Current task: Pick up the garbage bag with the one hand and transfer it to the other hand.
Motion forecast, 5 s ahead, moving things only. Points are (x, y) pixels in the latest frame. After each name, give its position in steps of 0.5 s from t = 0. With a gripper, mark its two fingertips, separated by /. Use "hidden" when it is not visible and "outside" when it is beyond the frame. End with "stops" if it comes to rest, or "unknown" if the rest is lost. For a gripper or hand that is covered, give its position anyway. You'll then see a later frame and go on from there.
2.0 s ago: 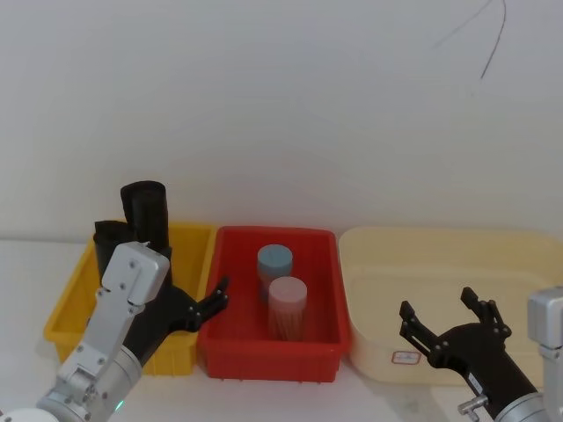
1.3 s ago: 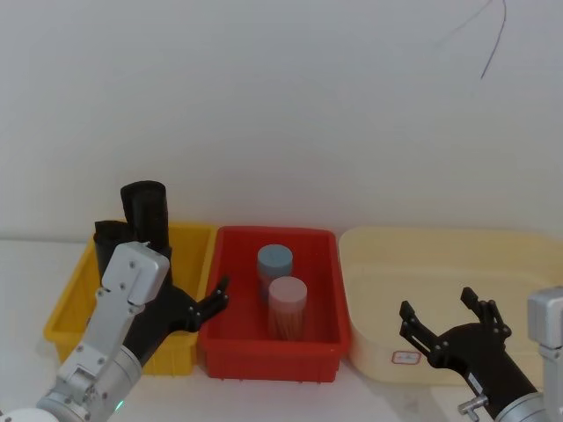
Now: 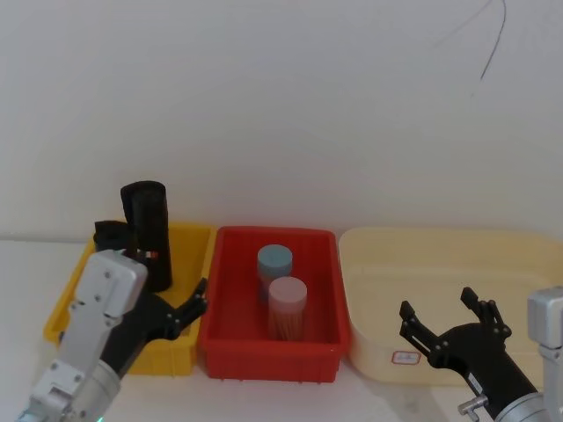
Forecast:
black garbage bag roll: (121, 278) (121, 278) (121, 278) (121, 278) (121, 278) (121, 278) (121, 278) (122, 275) (147, 241) (178, 199) (241, 179)
robot's left gripper: (148, 255)/(206, 284) (101, 260)/(163, 285) (83, 265)/(147, 286) (70, 269)/(133, 283) (72, 261)/(134, 272) (81, 247)/(141, 259) (99, 238)/(150, 249) (110, 229)/(141, 236) (118, 195)/(148, 202) (166, 145)/(197, 156) (228, 123)/(258, 136)

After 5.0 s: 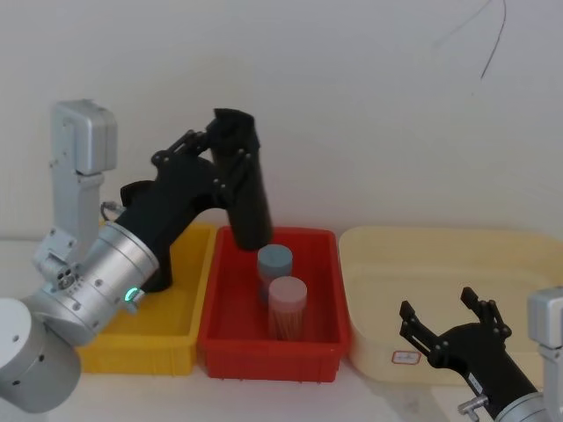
black garbage bag roll: (241, 179) (315, 176) (380, 176) (380, 173) (371, 172) (362, 170) (358, 169) stops
robot's left gripper: (228, 123)/(258, 136) (300, 113)/(329, 128) (363, 108)/(393, 123) (360, 104)/(389, 119) (344, 103)/(374, 118) (339, 103)/(369, 117) stops
robot's right gripper: (404, 305)/(463, 290) (395, 298)/(453, 282) (383, 282)/(441, 263) (382, 276)/(439, 257) (378, 274)/(435, 254) (367, 273)/(425, 245) (360, 266)/(419, 232) (355, 255)/(415, 218) (343, 245)/(402, 207) (334, 233)/(392, 197) (327, 220)/(380, 188)

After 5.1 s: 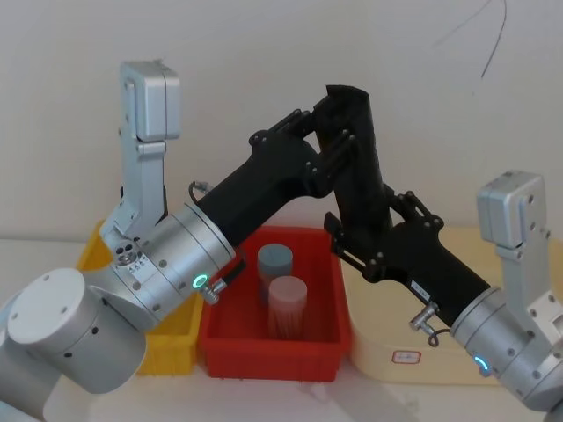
black garbage bag roll: (357, 169) (357, 169) (359, 164) (370, 161) (401, 162) (454, 178) (482, 221) (463, 301) stops
robot's left gripper: (338, 103)/(367, 117) (338, 102)/(367, 116) (335, 101)/(370, 118) (323, 97)/(383, 125) (323, 97)/(383, 125) (323, 97)/(383, 125) (323, 97)/(383, 125) (323, 97)/(383, 125) (323, 97)/(382, 125) (282, 99)/(343, 128) (209, 111)/(272, 138)
robot's right gripper: (327, 217)/(376, 188) (332, 210)/(366, 190) (334, 208)/(368, 188) (339, 205)/(373, 186) (371, 201)/(405, 188) (430, 208)/(463, 204) (465, 235)/(496, 236) (464, 249)/(516, 252) (455, 240)/(510, 241) (409, 241)/(462, 237) (352, 254)/(402, 245)

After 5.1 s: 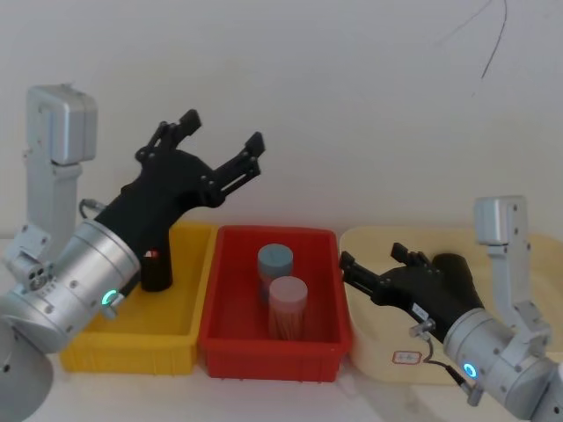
toothpick jar with pink lid: (287, 309) (287, 309) (287, 309) (287, 309) (287, 309) (287, 309) (287, 309) (288, 308) (300, 279) (334, 240) (392, 237)
robot's left gripper: (196, 114)/(259, 141) (163, 121)/(227, 148) (153, 123)/(217, 149) stops
robot's right gripper: (343, 256)/(393, 246) (307, 261)/(356, 246) (277, 287)/(325, 262) (266, 305)/(311, 276) (269, 301)/(314, 275) (272, 301)/(315, 276) (268, 302)/(310, 277) (267, 301)/(299, 281) (272, 285)/(300, 268) (313, 222)/(344, 208) (382, 215)/(416, 206)

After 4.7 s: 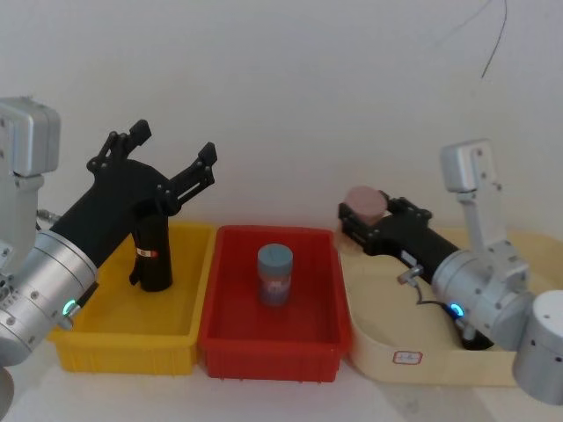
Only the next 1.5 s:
toothpick jar with pink lid: (360, 221) (413, 248) (434, 286) (429, 297)
robot's right gripper: (343, 207)/(375, 195) (397, 233)/(430, 225) (418, 268)/(453, 263) (422, 254)/(474, 247)

